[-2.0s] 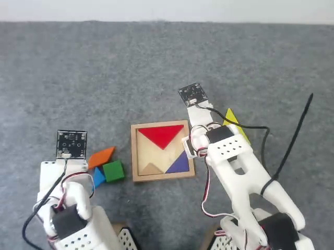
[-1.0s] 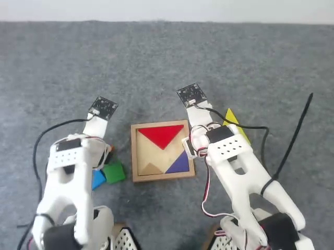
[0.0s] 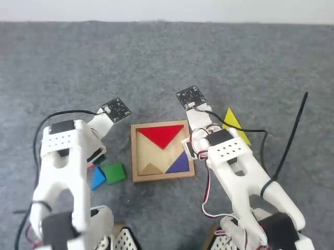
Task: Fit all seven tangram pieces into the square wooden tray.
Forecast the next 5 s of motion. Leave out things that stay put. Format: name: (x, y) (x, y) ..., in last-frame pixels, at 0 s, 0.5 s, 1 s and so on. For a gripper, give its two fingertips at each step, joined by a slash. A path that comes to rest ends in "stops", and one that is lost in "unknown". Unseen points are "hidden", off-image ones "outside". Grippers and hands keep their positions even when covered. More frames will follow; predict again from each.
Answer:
orange parallelogram piece: (93, 158) (94, 158) (94, 157) (94, 161) (89, 167) (99, 162) (141, 147) (177, 136) (186, 142) (188, 143) (189, 143)
left gripper: (87, 149)/(99, 163) (87, 150)/(97, 165) (88, 152)/(95, 166) (88, 155)/(94, 169) (84, 159)/(94, 168) (93, 153)/(111, 154) (133, 141)/(152, 142) (168, 133)/(186, 135) (177, 139)/(195, 142) (179, 140)/(197, 142) (181, 140)/(199, 144)
right gripper: (200, 146)/(210, 143) (200, 147)/(210, 143) (200, 147)/(209, 143) (200, 147)/(209, 143) (200, 147)/(209, 143) (204, 146)/(214, 142) (214, 143)/(224, 140) (224, 140)/(234, 139) (229, 139)/(240, 138) (230, 139)/(241, 138) (233, 138)/(244, 138)

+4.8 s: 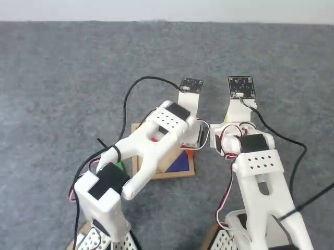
orange parallelogram piece: (188, 143) (190, 144) (193, 144) (195, 143) (196, 143) (196, 143) hidden hidden hidden (192, 146) (194, 146)
left gripper: (179, 140)/(197, 143) (184, 140)/(202, 146) (183, 140)/(201, 146) (183, 140)/(201, 145) (122, 141)/(147, 139) (78, 149)/(105, 144) (81, 164)/(102, 166) stops
right gripper: (230, 139)/(241, 138) (238, 137)/(248, 138) (239, 137)/(250, 138) (241, 137)/(251, 138) (219, 142)/(231, 141) (197, 146)/(210, 144) (185, 146)/(200, 144) (185, 146)/(200, 144) (184, 146)/(200, 143) (185, 146)/(201, 143) (188, 146)/(202, 142)

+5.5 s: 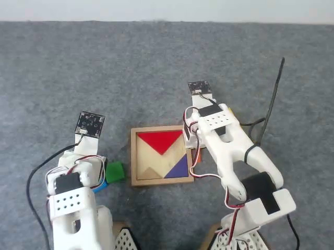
orange parallelogram piece: (196, 146) (190, 140) (178, 141) hidden hidden (183, 149) (181, 149) hidden hidden (189, 146) hidden
right gripper: (190, 145)/(204, 142) (185, 143)/(198, 139) (173, 145)/(187, 141) (171, 147)/(184, 143) (176, 148)/(189, 145) (177, 151)/(190, 147) (175, 150)/(188, 146) (176, 149)/(189, 145) (185, 143)/(200, 139) (201, 139)/(217, 135) (198, 144)/(212, 140)

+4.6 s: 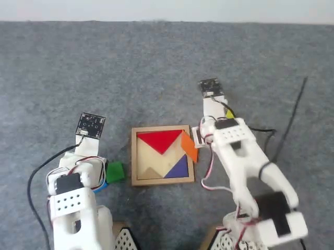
orange parallelogram piece: (189, 146) hidden hidden hidden hidden hidden (180, 147) stops
left gripper: (82, 164)/(103, 166) (84, 165)/(102, 166) (86, 165)/(102, 165) (89, 166)/(102, 165) (88, 166)/(100, 166) stops
right gripper: (205, 138)/(220, 135) (196, 146)/(210, 141) (188, 154)/(199, 148) (179, 162)/(189, 155) (189, 155)/(199, 149) (199, 149)/(210, 143) (207, 142)/(220, 137) (211, 137)/(227, 131) (215, 133)/(234, 127) (217, 131)/(238, 124) (216, 131)/(238, 123)

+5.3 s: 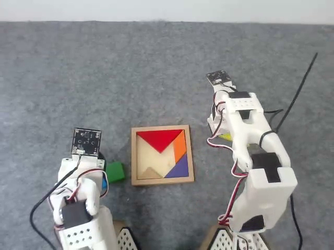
yellow triangle piece: (233, 130) (233, 131) (233, 132) hidden (221, 129) (220, 128) (220, 128) (220, 129) (221, 131) (222, 133) (223, 134)
right gripper: (217, 131)/(239, 123) (217, 135)/(239, 125) (218, 137)/(239, 126) (208, 134)/(232, 127) (202, 131)/(228, 127) (203, 125)/(229, 123) (203, 125)/(229, 123) (205, 125)/(230, 124) (206, 127)/(230, 125) (205, 134)/(228, 126) (206, 140)/(227, 128)

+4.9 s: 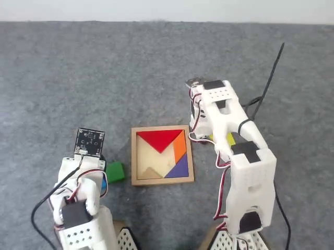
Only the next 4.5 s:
yellow triangle piece: (223, 134) (223, 134) (222, 134) (223, 134) (225, 135) (225, 136) (224, 136) (220, 136) (212, 136) (205, 136)
right gripper: (206, 140)/(226, 128) (206, 140)/(227, 128) (206, 140)/(228, 128) (206, 140)/(228, 129) (207, 140)/(230, 129) (207, 139)/(230, 128) (207, 139)/(229, 128) (205, 141)/(223, 128) (201, 144)/(212, 129) (198, 147)/(201, 129)

